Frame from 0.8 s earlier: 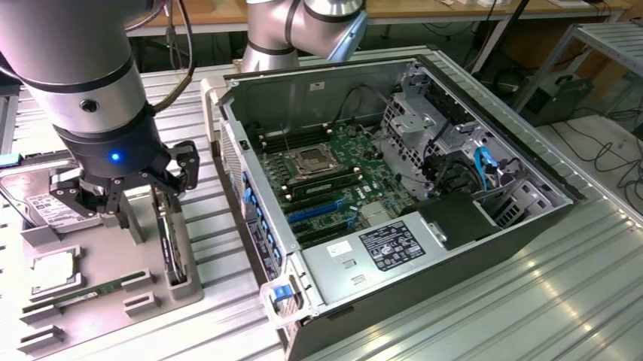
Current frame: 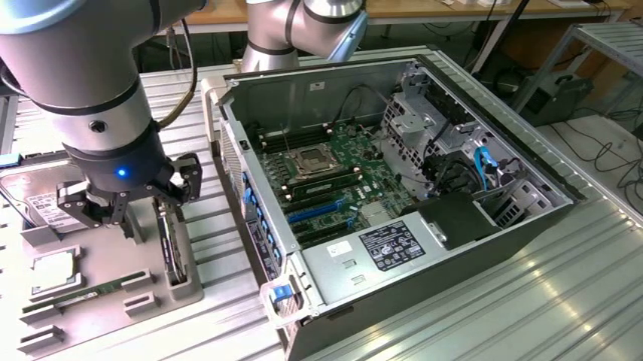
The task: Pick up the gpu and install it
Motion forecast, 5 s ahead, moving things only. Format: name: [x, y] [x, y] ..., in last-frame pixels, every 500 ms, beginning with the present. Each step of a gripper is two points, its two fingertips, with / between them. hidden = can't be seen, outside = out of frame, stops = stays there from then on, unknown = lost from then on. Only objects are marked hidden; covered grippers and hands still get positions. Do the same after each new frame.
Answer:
gripper: [179, 217]/[133, 231] [180, 221]/[135, 235] [181, 222]/[136, 236] [181, 224]/[136, 238] [182, 227]/[138, 241] [183, 229]/[139, 243] [186, 232]/[142, 245] stops

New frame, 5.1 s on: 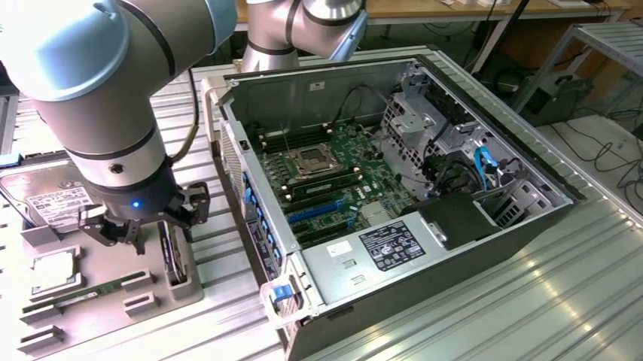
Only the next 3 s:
gripper: [188, 237]/[145, 248] [188, 240]/[147, 251] [184, 242]/[153, 250] [184, 240]/[154, 249] [185, 241]/[154, 249] [180, 244]/[161, 249] [181, 244]/[162, 249]

